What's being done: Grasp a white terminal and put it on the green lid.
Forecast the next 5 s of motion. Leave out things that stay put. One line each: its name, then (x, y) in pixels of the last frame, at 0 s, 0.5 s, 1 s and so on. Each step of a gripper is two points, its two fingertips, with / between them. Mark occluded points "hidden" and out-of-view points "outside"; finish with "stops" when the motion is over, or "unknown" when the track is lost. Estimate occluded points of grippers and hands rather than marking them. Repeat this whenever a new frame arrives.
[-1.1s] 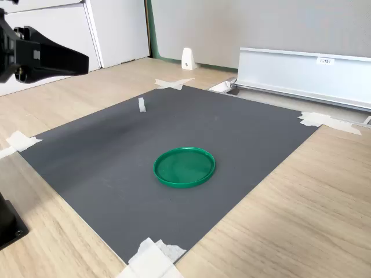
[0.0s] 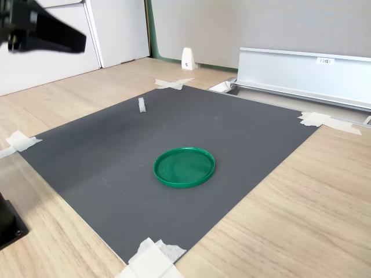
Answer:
black two-finger gripper: (82, 45)/(85, 44) (99, 1)/(104, 0) outside (100, 8)/(118, 4) (103, 20)/(138, 12) (108, 52)/(141, 44) (118, 83)/(150, 76) (124, 96)/(154, 90) (130, 109)/(158, 103) (136, 112)/(151, 108) (137, 106)/(145, 104)

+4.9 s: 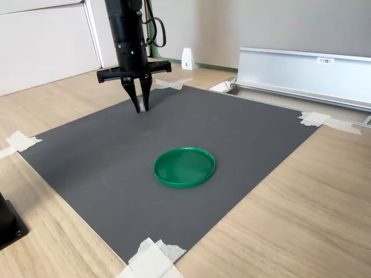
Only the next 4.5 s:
white terminal block: (142, 105) (134, 70) (163, 53) (172, 107) (176, 139) (178, 152) (180, 159) stops
black two-finger gripper: (139, 112)/(147, 111) (131, 78)/(140, 76) (159, 64)/(170, 61) (167, 119)/(180, 117) (170, 151)/(184, 149) (171, 159)/(188, 158) (168, 141)/(205, 137) (148, 41)/(162, 34) outside (86, 38)/(90, 37)

